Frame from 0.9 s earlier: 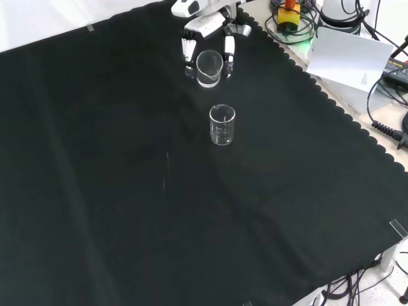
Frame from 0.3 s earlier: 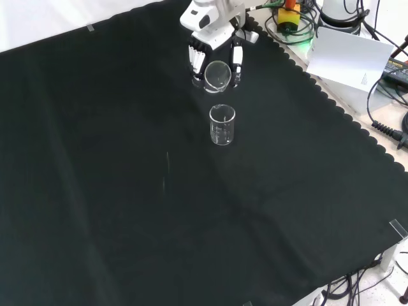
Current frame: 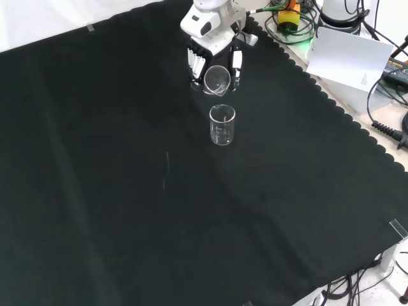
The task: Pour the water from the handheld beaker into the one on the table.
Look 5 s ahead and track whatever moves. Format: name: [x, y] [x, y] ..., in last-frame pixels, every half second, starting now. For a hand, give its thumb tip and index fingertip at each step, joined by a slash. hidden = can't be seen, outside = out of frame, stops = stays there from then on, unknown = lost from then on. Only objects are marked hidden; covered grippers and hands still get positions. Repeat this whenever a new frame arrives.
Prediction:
clear glass beaker: [216, 79] [215, 84] [216, 85] [218, 86] [220, 88] [222, 87] [221, 82] [221, 86] [221, 90] stops
white five-fingered robot hand: [233, 88]/[197, 88] [231, 92]/[194, 94] [231, 92]/[196, 95] [234, 93]/[199, 98] [236, 94]/[202, 100] [238, 93]/[203, 99] [237, 89]/[201, 94] [236, 92]/[202, 98] [236, 95]/[202, 103] stops

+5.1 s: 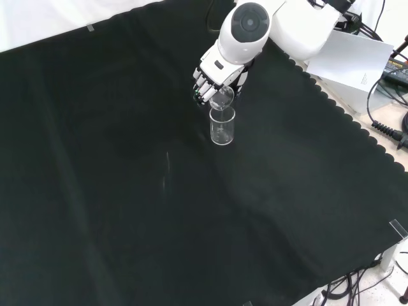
clear glass beaker: [222, 91] [222, 91] [222, 90] [223, 89] [224, 88] [224, 88] [224, 87] [223, 87] [221, 89] [213, 87] [206, 85]
white five-fingered robot hand: [237, 95]/[202, 105] [237, 94]/[202, 105] [237, 94]/[201, 105] [238, 94]/[202, 106] [238, 92]/[203, 106] [238, 92]/[203, 106] [238, 92]/[203, 106] [237, 92]/[203, 106] [235, 93]/[200, 103] [229, 92]/[192, 99] [222, 92]/[184, 95]

